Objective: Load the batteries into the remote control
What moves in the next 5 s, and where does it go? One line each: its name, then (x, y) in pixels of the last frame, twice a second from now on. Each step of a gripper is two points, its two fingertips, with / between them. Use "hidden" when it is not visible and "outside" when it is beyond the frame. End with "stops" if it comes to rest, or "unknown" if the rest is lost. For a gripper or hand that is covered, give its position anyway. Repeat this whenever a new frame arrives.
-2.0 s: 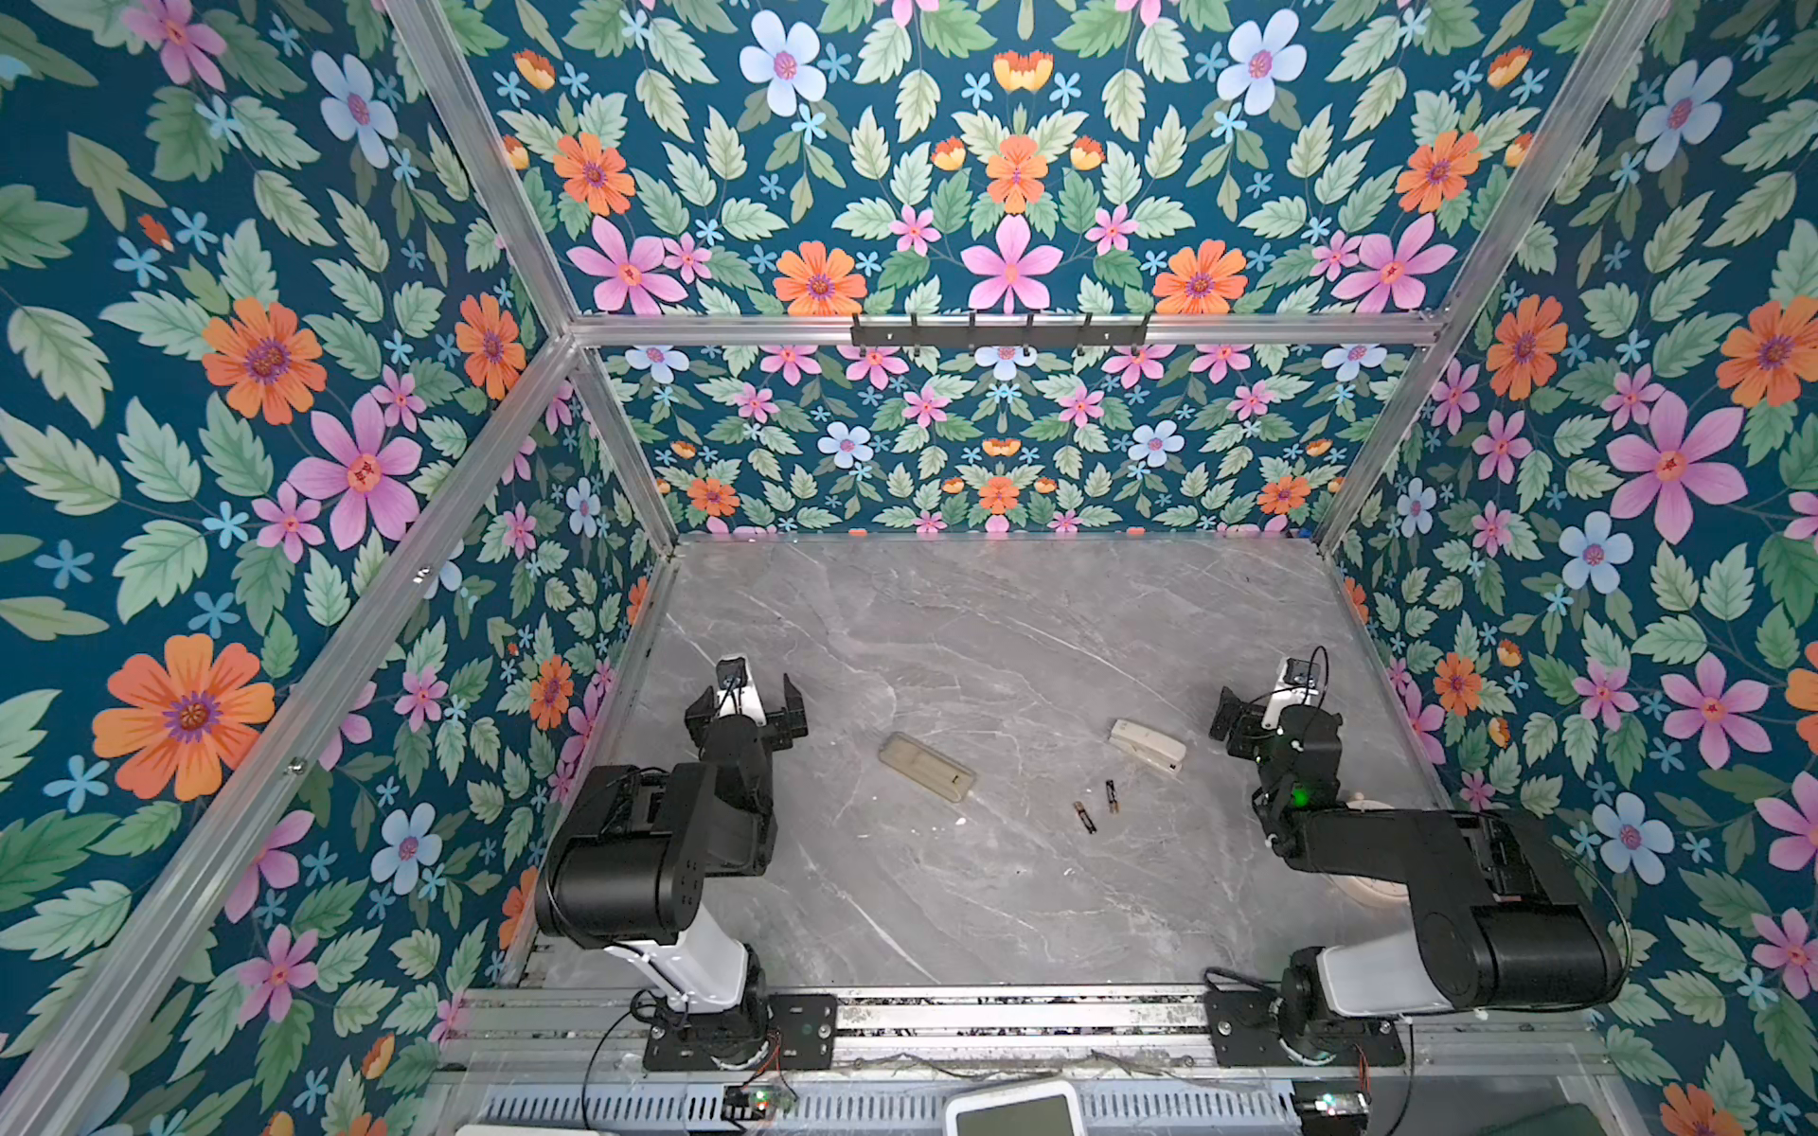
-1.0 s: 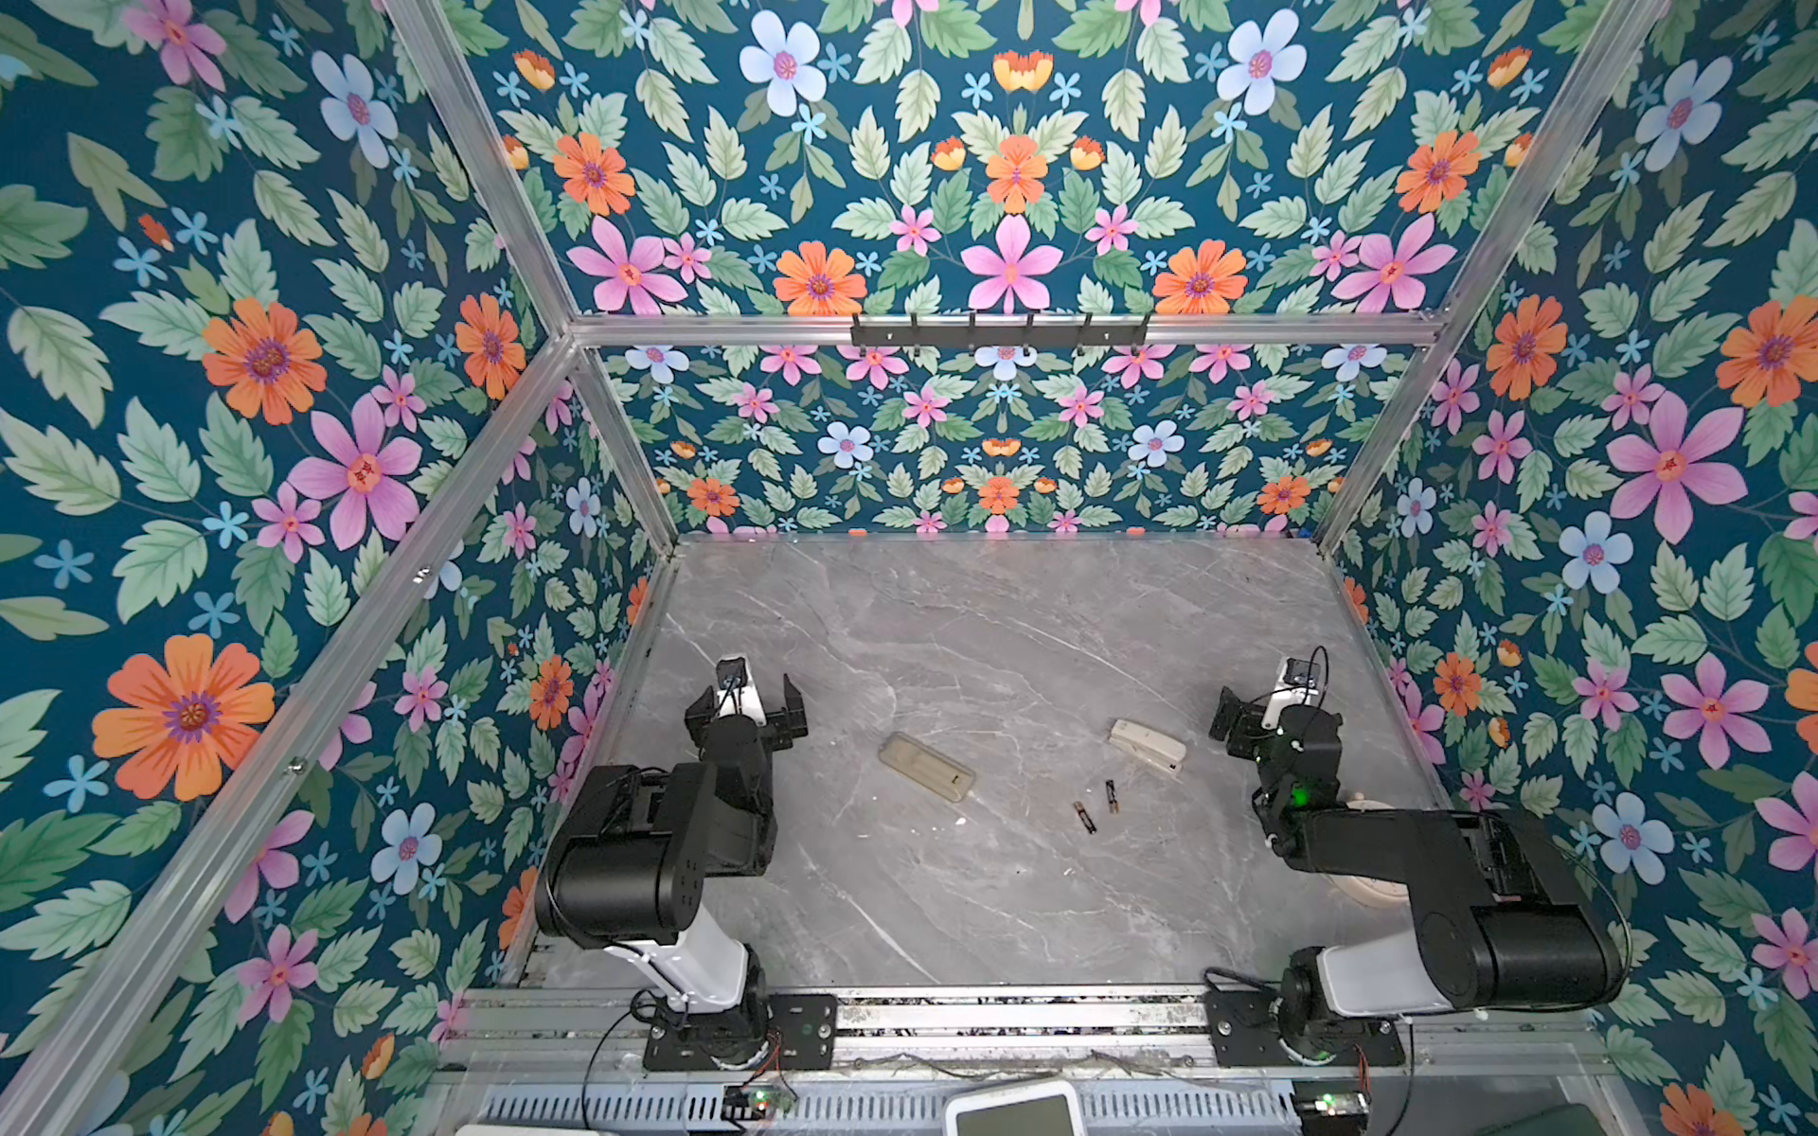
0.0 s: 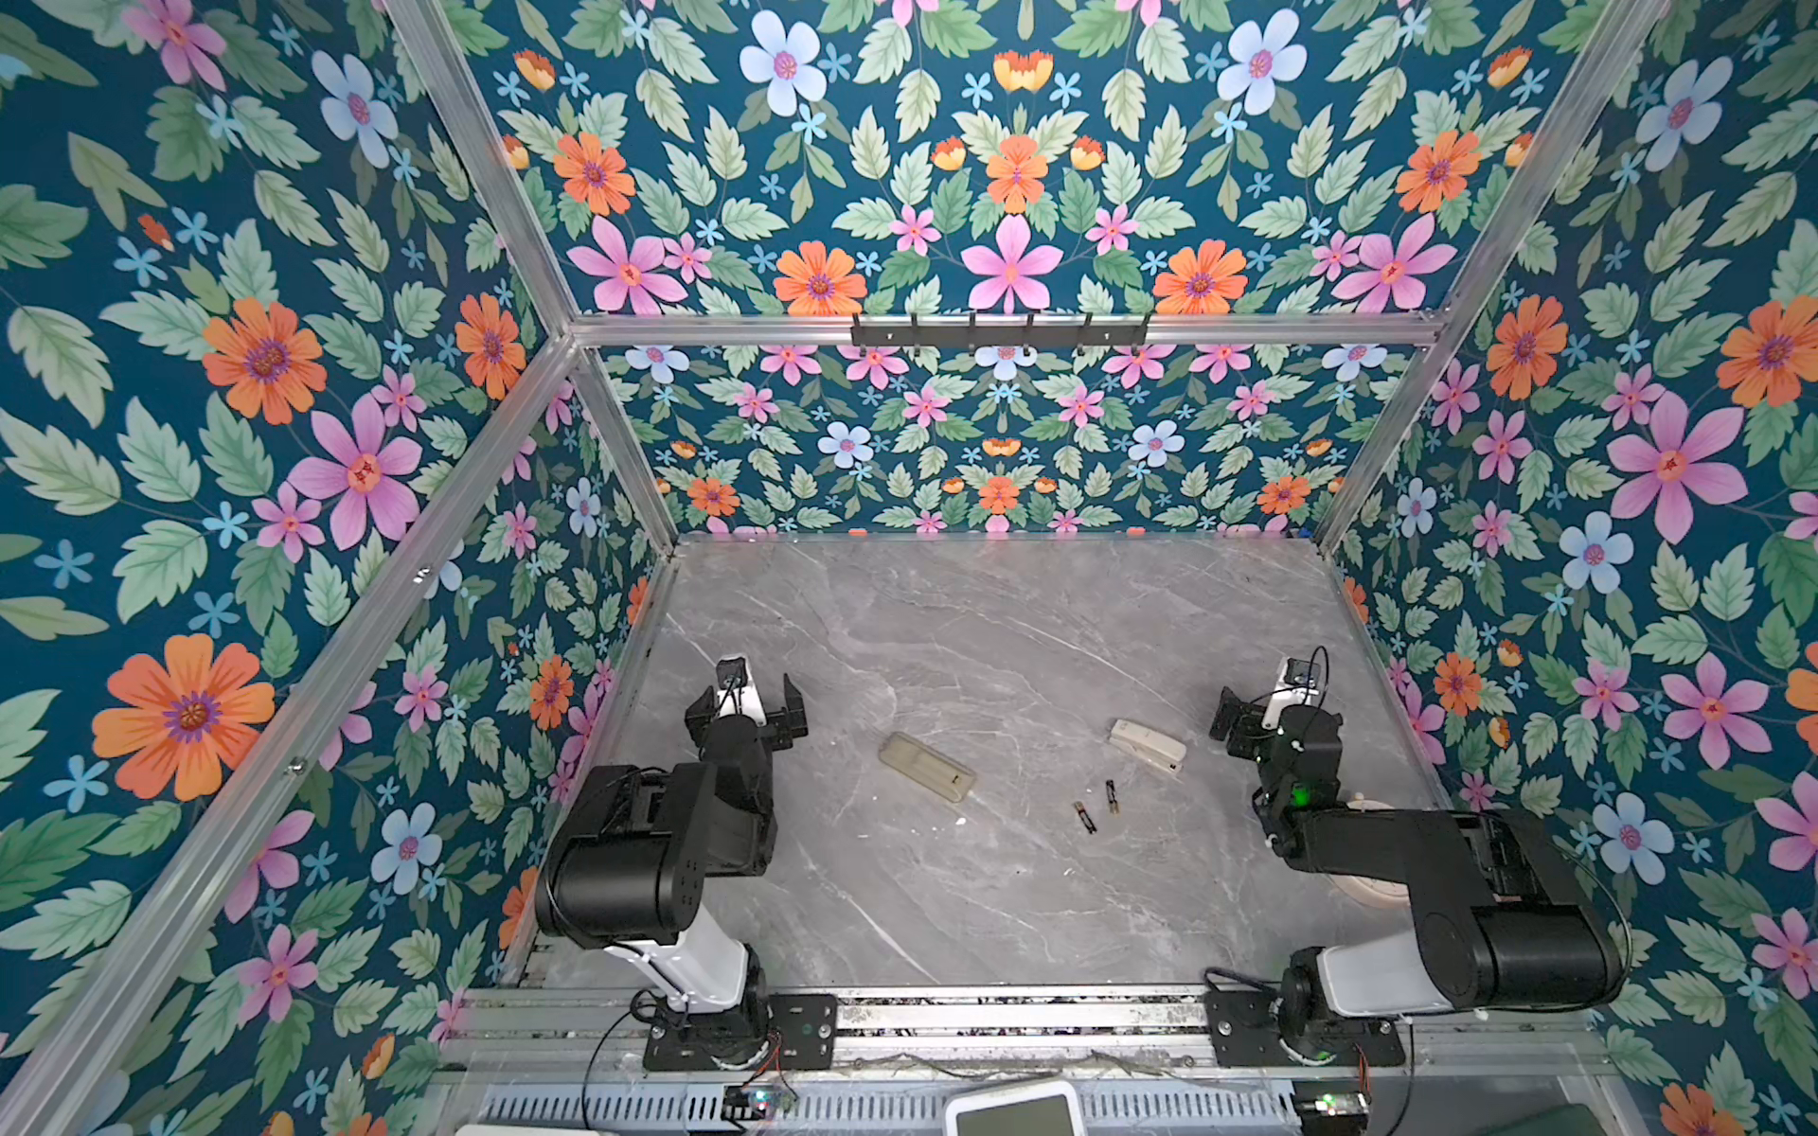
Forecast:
beige remote control: (926, 767) (926, 767) (926, 767) (926, 767) (926, 767) (927, 766) (928, 765) (946, 732) (967, 687) (983, 679) (985, 682)
robot's left gripper: (710, 690)/(781, 679) (706, 683)/(778, 672) (791, 659)/(854, 640) (827, 737)/(884, 706) (801, 753)/(846, 709) (778, 755)/(820, 708) (775, 754)/(819, 708) (798, 730)/(837, 694) (898, 656)/(935, 632) (956, 644)/(985, 624) (978, 642)/(985, 638)
robot's right gripper: (1226, 692)/(1296, 707) (1225, 685)/(1296, 698) (1251, 650)/(1325, 686) (1025, 741)/(1092, 718) (927, 754)/(976, 718) (925, 792)/(966, 751) (937, 791)/(962, 761) (960, 767)/(981, 749) (966, 722)/(993, 709) (975, 715)/(1004, 702) (978, 714)/(1006, 702)

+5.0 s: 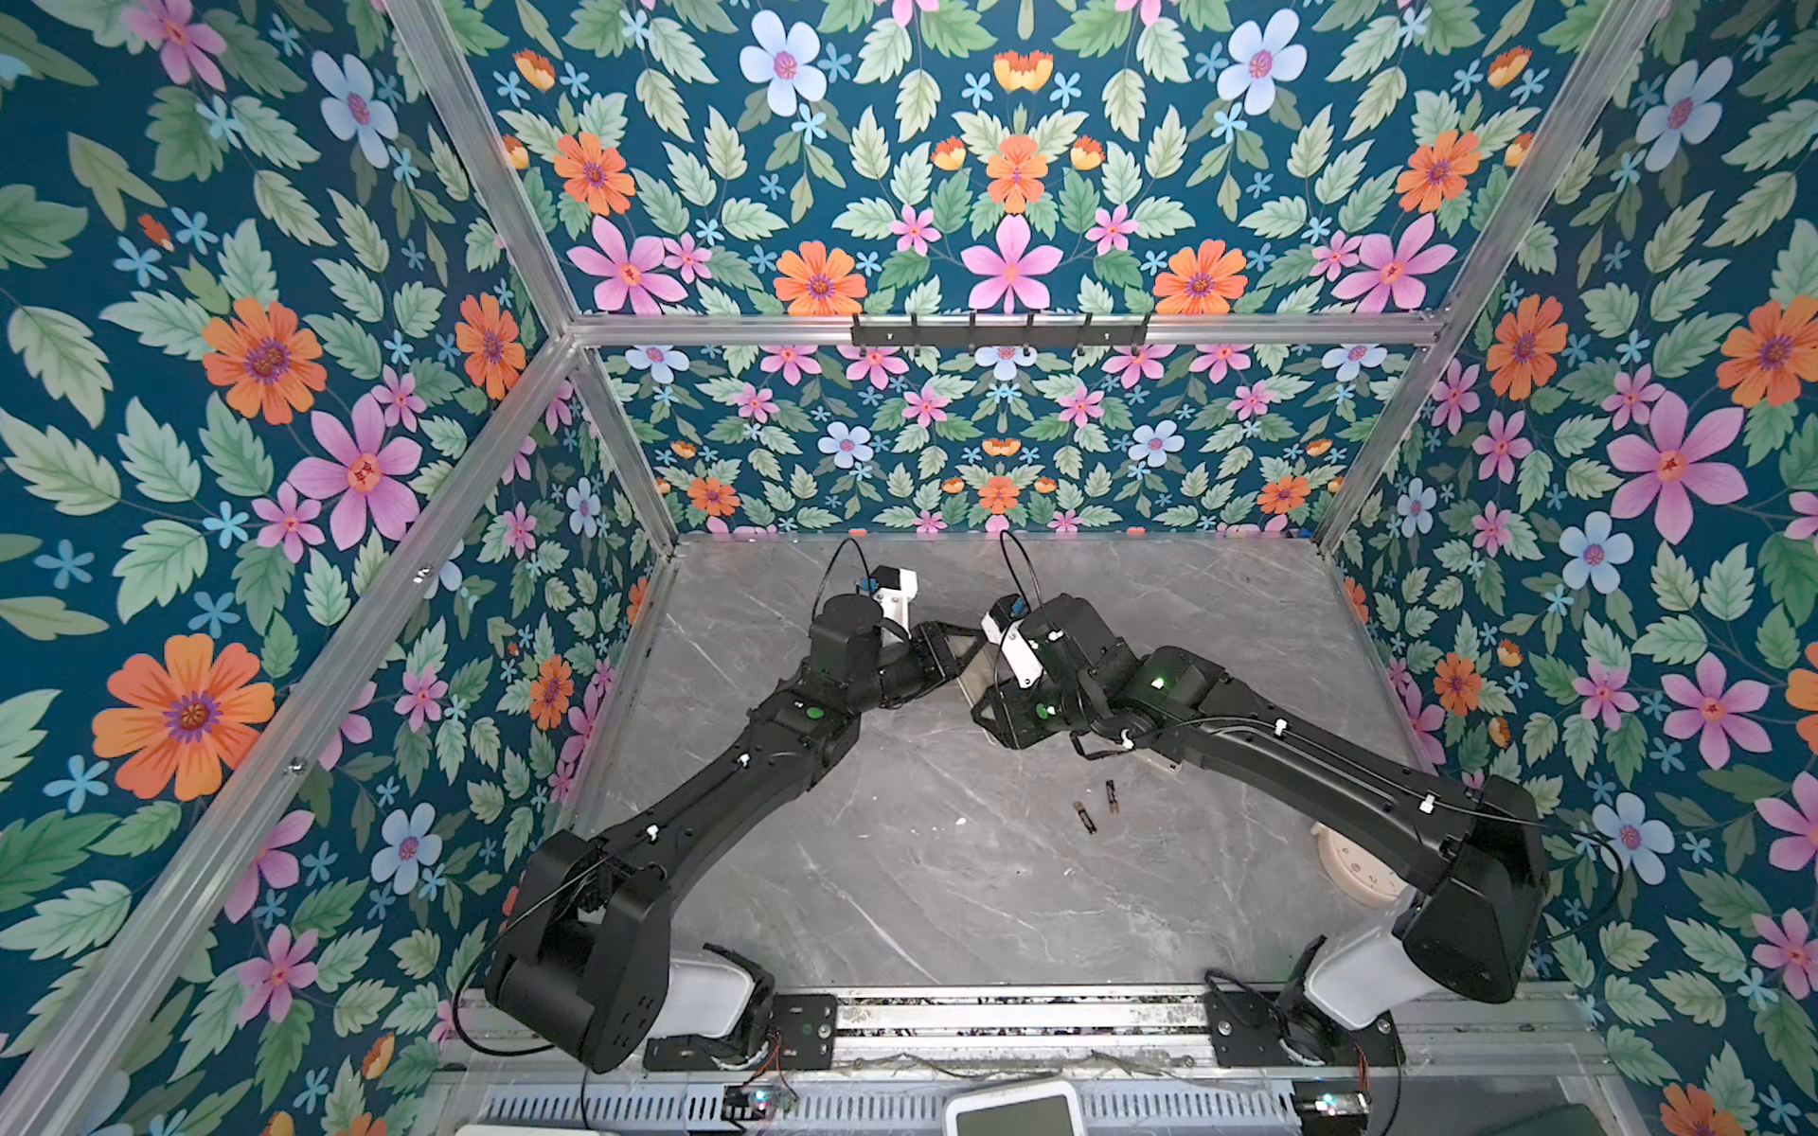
beige remote control: (986, 682) (981, 696) (990, 717) (998, 742) stops
beige battery cover: hidden hidden (992, 737) (998, 765) stops
robot's left gripper: (974, 644)/(985, 637) (967, 653)/(977, 647) (996, 669)/(1006, 664) (1019, 692)/(1027, 687) (1026, 696)/(1033, 691) (1027, 698)/(1033, 692) (1026, 698)/(1032, 692) (1026, 698)/(1032, 691) (1023, 686)/(1029, 680) (1019, 698)/(1026, 691) (1013, 699)/(1019, 692)
robot's right gripper: (977, 712)/(1006, 700) (974, 733)/(1036, 691) (1074, 789)/(1122, 718) (1026, 770)/(1061, 690) (1015, 779)/(1041, 699) (1010, 776)/(1037, 697) (1008, 778)/(1034, 698) (1005, 781)/(1030, 699) (1009, 761)/(1039, 680) (1017, 729)/(1055, 651) (1017, 752)/(1055, 669)

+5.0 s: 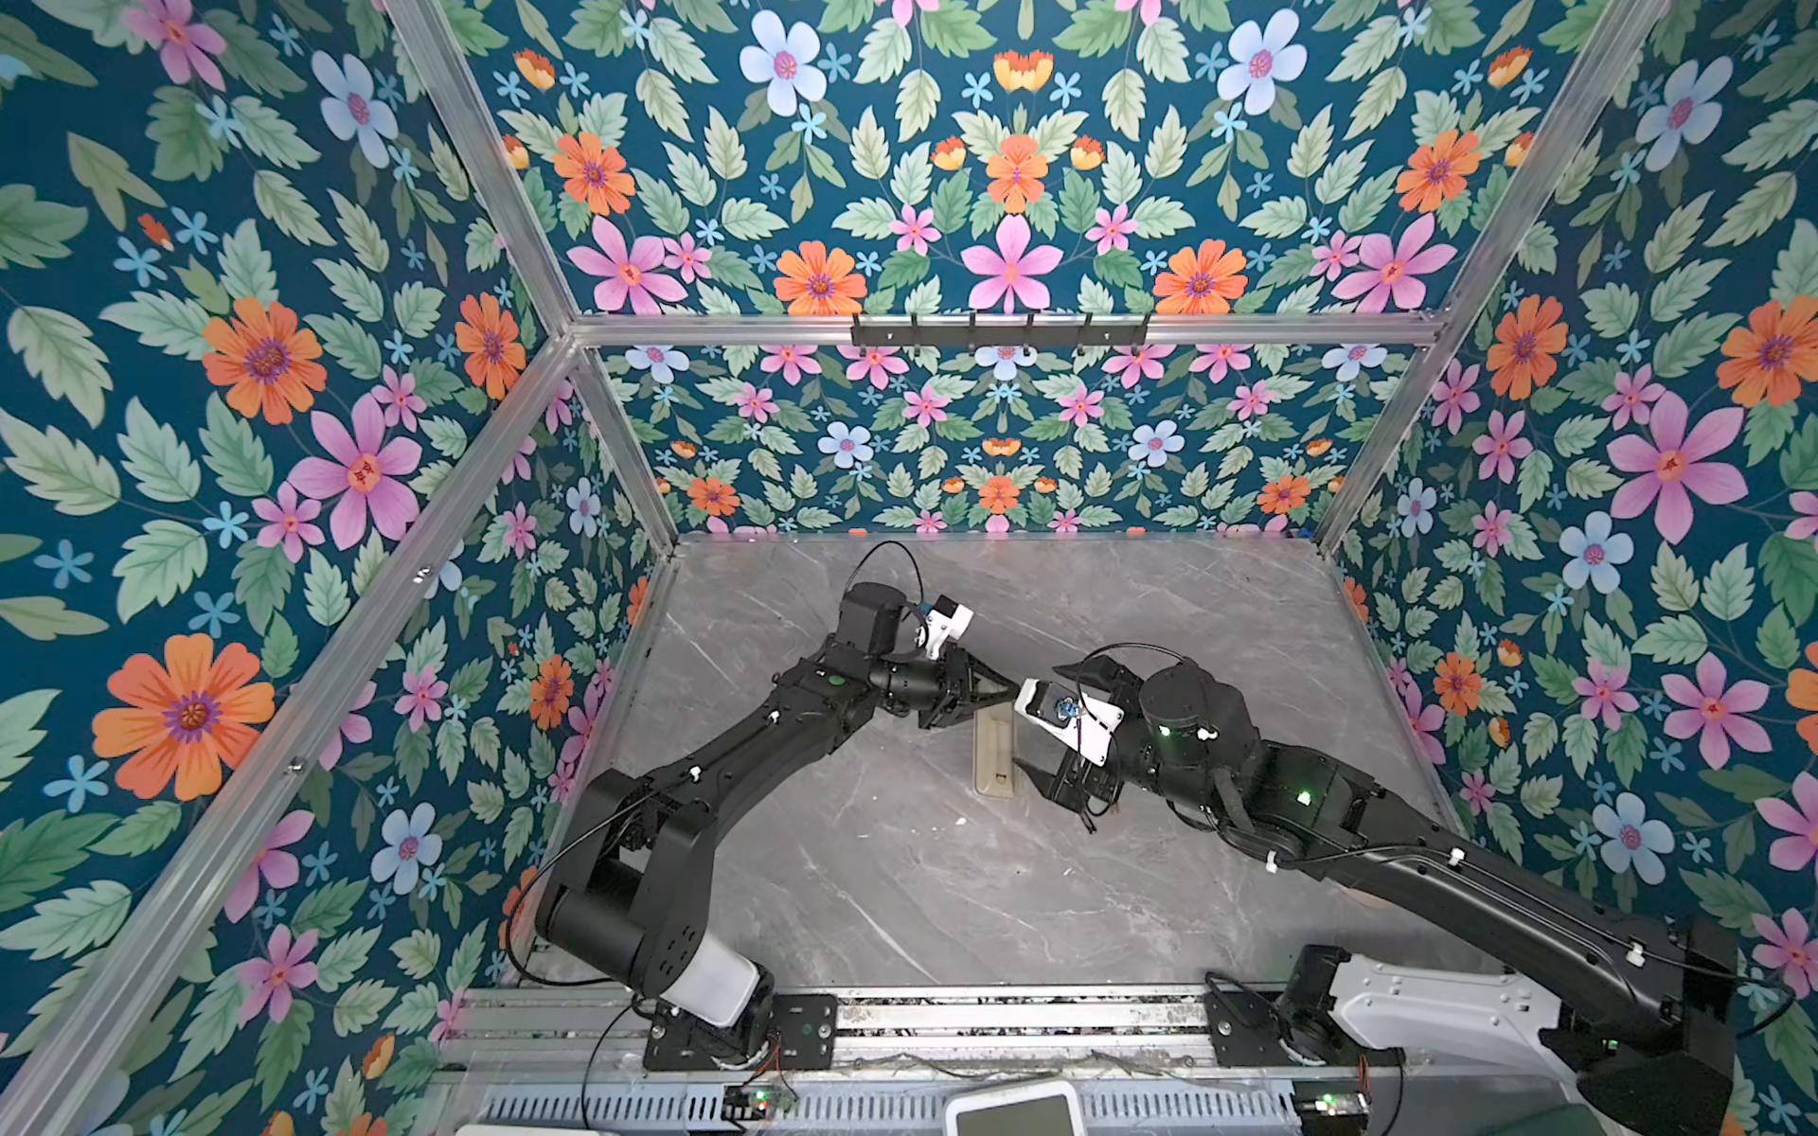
beige remote control: (994, 744) (988, 764) (986, 770) (985, 772) (982, 771) (980, 764) (983, 772) stops
beige battery cover: (994, 767) (985, 787) (982, 793) (980, 795) (979, 793) (977, 787) (980, 795) stops
robot's left gripper: (1013, 700)/(1020, 693) (1015, 718)/(1020, 711) (1013, 723)/(1019, 717) (1014, 724)/(1019, 717) (1013, 722)/(1019, 716) (1012, 716)/(1018, 710) (1014, 725)/(1020, 719) stops
robot's right gripper: (1016, 757)/(1053, 673) (1001, 785)/(1029, 699) (988, 795)/(1010, 707) (982, 801)/(1001, 714) (977, 799)/(995, 713) (978, 788)/(996, 701) (981, 753)/(1010, 669) (989, 800)/(1008, 709) (978, 811)/(995, 721) stops

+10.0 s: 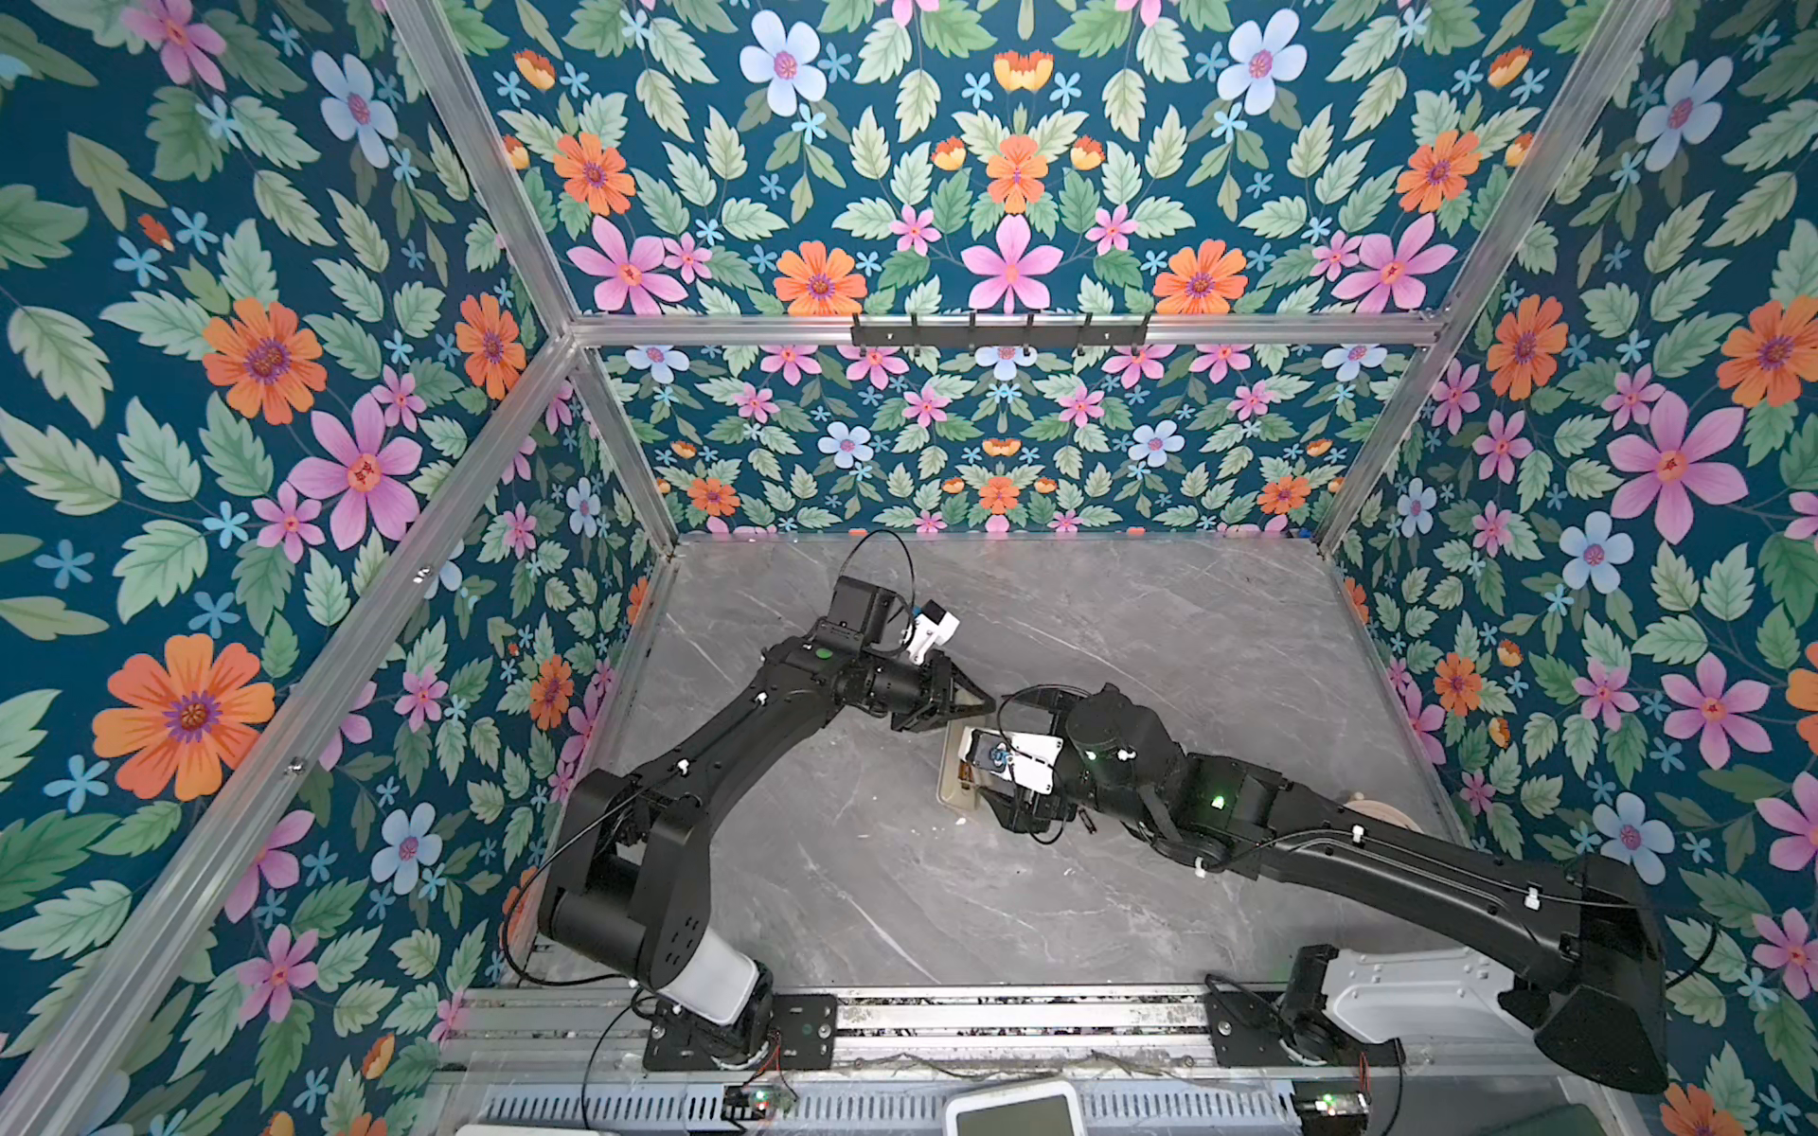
beige remote control: (963, 758) (966, 747) (969, 750) (971, 750) (973, 750) (974, 750) (974, 750) (972, 761) (947, 779) (935, 801) (932, 821)
beige battery cover: (960, 781) (966, 770) (966, 772) (969, 772) (972, 772) (976, 774) (987, 779) (1026, 909) (1036, 931) stops
robot's left gripper: (988, 714)/(996, 708) (989, 701)/(997, 695) (989, 705)/(997, 698) (992, 706)/(999, 700) (993, 703)/(1000, 697) (994, 703)/(1001, 696) (994, 704)/(1001, 698) (990, 719)/(997, 712) (956, 732)/(964, 725) (935, 762)/(943, 755) (940, 778)/(948, 772)
robot's right gripper: (983, 784)/(1006, 699) (985, 779)/(1009, 696) (981, 776)/(1005, 692) (977, 777)/(1002, 693) (978, 777)/(1002, 693) (979, 774)/(1004, 690) (979, 772)/(1005, 689) (982, 778)/(1011, 698) (1028, 746)/(1078, 678) (1082, 777)/(1139, 747) (1047, 776)/(1092, 764)

